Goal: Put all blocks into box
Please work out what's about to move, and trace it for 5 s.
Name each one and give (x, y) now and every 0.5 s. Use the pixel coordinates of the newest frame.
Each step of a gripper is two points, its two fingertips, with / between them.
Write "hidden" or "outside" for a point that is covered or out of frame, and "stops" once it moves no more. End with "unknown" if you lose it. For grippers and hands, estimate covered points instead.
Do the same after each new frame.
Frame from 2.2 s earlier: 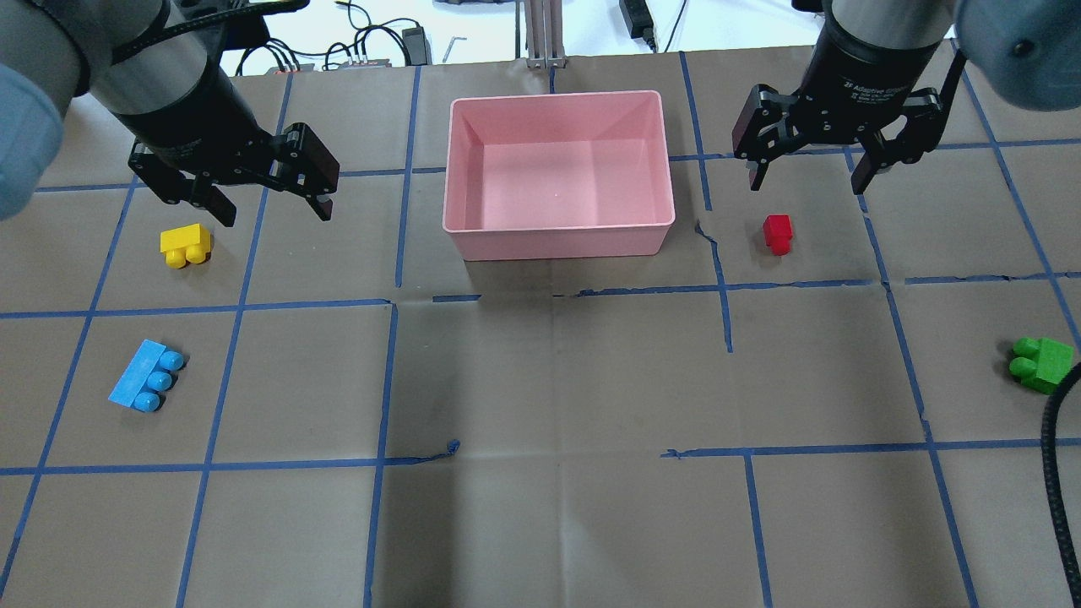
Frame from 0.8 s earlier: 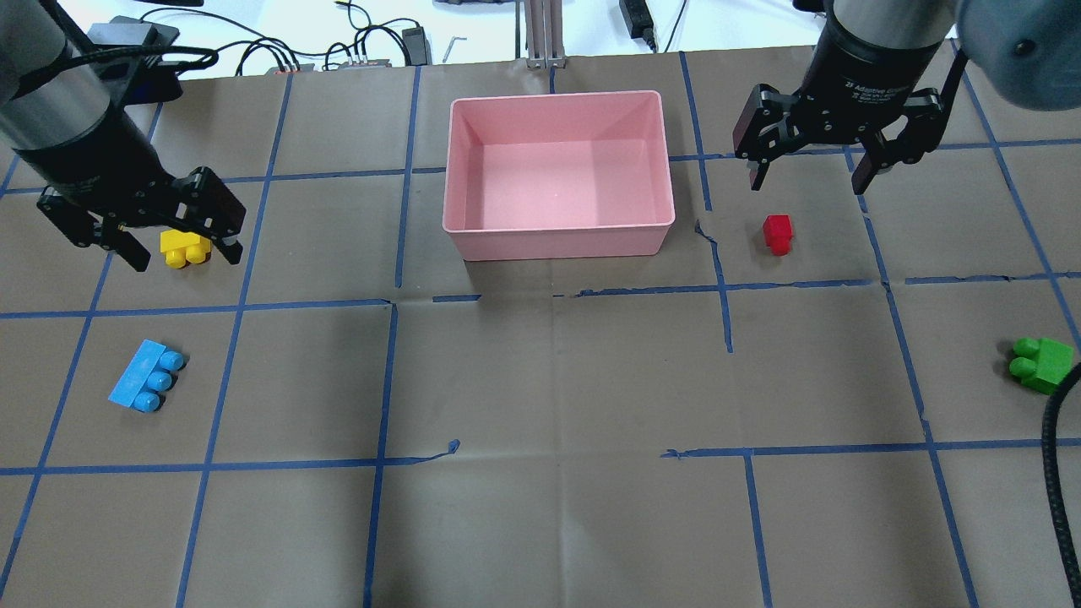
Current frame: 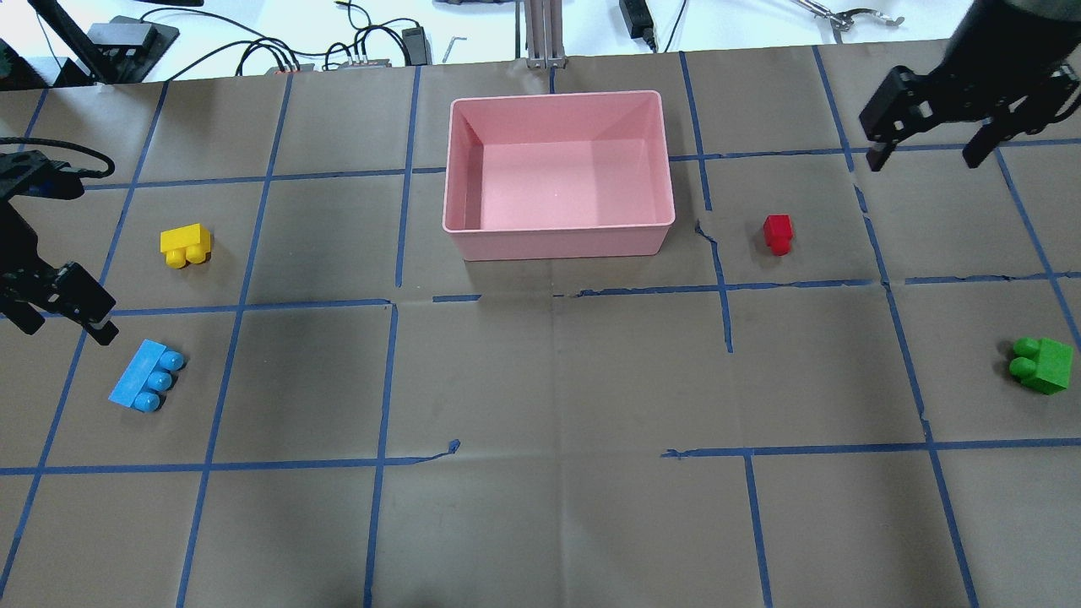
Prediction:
blue block: (147, 375) (147, 375) (147, 375) (147, 377) (144, 377) (138, 368) (197, 276) (320, 177) (463, 156) (507, 172) (513, 189)
robot's left gripper: (42, 330)/(108, 341) (60, 349)/(115, 365) (108, 359)/(160, 373) (128, 362)/(176, 375) (142, 369)/(175, 378) (135, 351)/(166, 361) (159, 241)/(190, 256) (322, 157)/(352, 175) (466, 138)/(497, 155) (500, 155)/(531, 173) (445, 128)/(494, 152)
robot's right gripper: (891, 164)/(980, 158) (1033, 167)/outside outside outside outside outside (1055, 333)/outside (1032, 335)/outside (1018, 344)/outside (1012, 349)/(1076, 379) (1017, 357)/(1060, 378)

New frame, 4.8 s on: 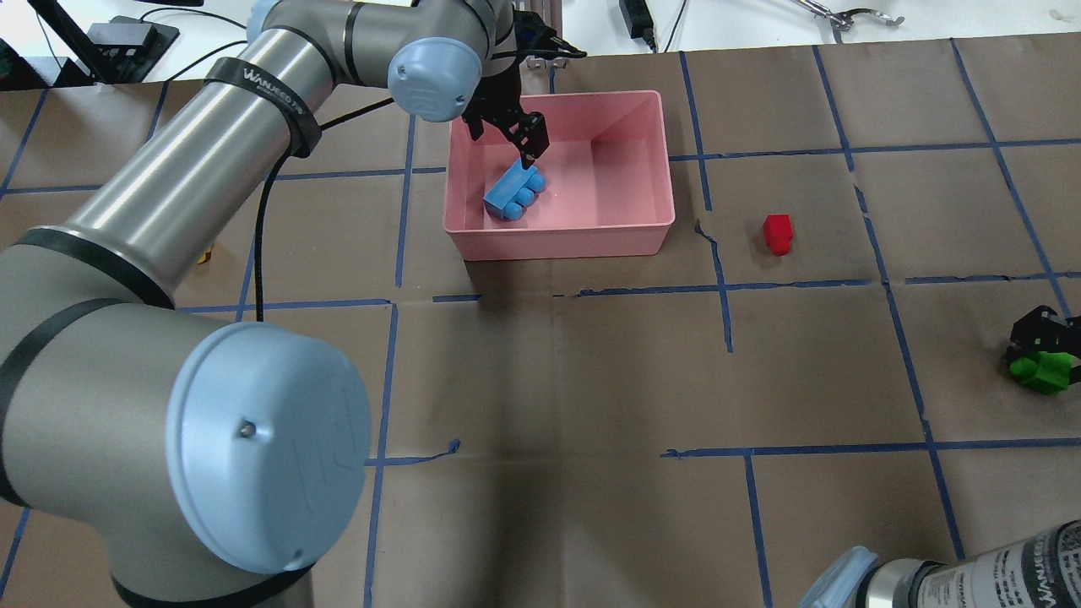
green block: (1042, 368) (1047, 368) (1054, 258) (969, 175) (853, 148) (722, 150) (591, 152) (591, 177) stops
yellow block: (186, 245) (186, 245) (186, 245) (186, 245) (187, 245) (188, 245) (189, 245) (192, 238) (225, 205) (330, 167) (463, 150)
robot's left gripper: (477, 137)/(524, 163) (351, 132)/(404, 151) (235, 177)/(270, 207) (179, 185)/(197, 224) (176, 210)/(189, 252) (181, 227)/(193, 269) (185, 238)/(199, 275) (184, 239)/(197, 264) (220, 196)/(237, 221) (330, 150)/(360, 169) (448, 151)/(486, 154)
robot's right gripper: (1014, 355)/(1065, 380) (1025, 346)/(1068, 368) (1017, 251)/(1065, 270) (903, 150)/(953, 161) (688, 122)/(734, 127) (585, 148)/(623, 149) (562, 156)/(611, 157) (607, 130)/(668, 131) (719, 115)/(783, 115) (761, 171)/(823, 174) (751, 225)/(809, 228)

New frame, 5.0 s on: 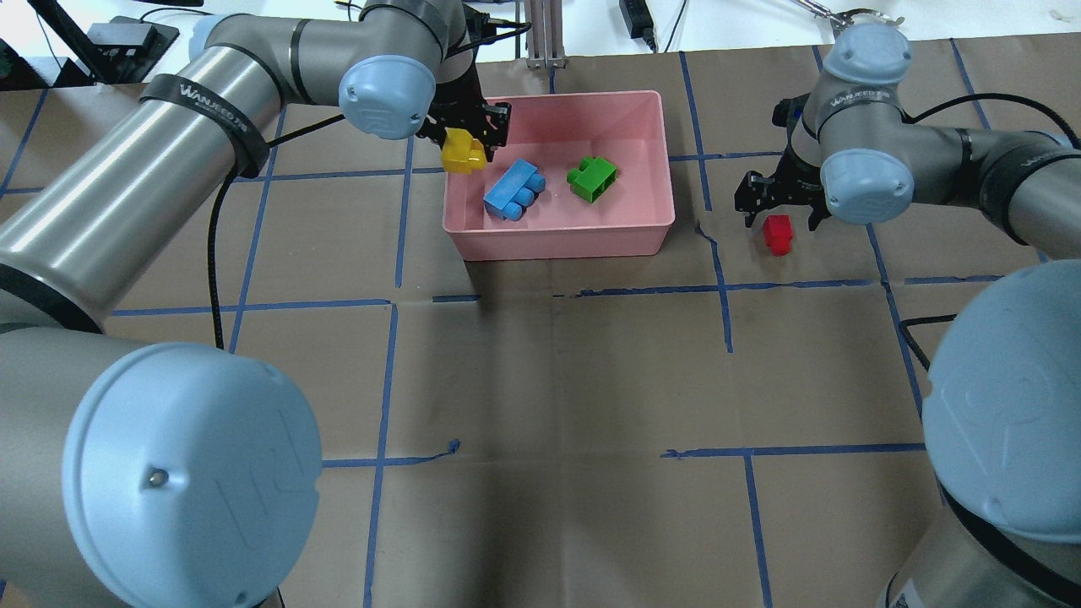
yellow block: (463, 150) (497, 174) (493, 230) stops
red block: (777, 233) (779, 236) (779, 236) (785, 213) (779, 122) (679, 117) (588, 145) (595, 145) (608, 153) (628, 145) (635, 142)
robot's left gripper: (448, 151)/(486, 154) (478, 178)/(519, 173) (443, 171)/(506, 165) (340, 164)/(417, 158) (293, 167)/(380, 163) (275, 186)/(362, 182) (266, 188)/(355, 184) stops
robot's right gripper: (751, 225)/(809, 228) (753, 248)/(798, 250) (764, 247)/(786, 248) (774, 210)/(796, 212) (756, 140)/(780, 142) (625, 141)/(648, 143) (569, 159)/(595, 160) (554, 137)/(612, 140) (555, 130)/(615, 134) (568, 167)/(628, 169) (653, 145)/(722, 151)

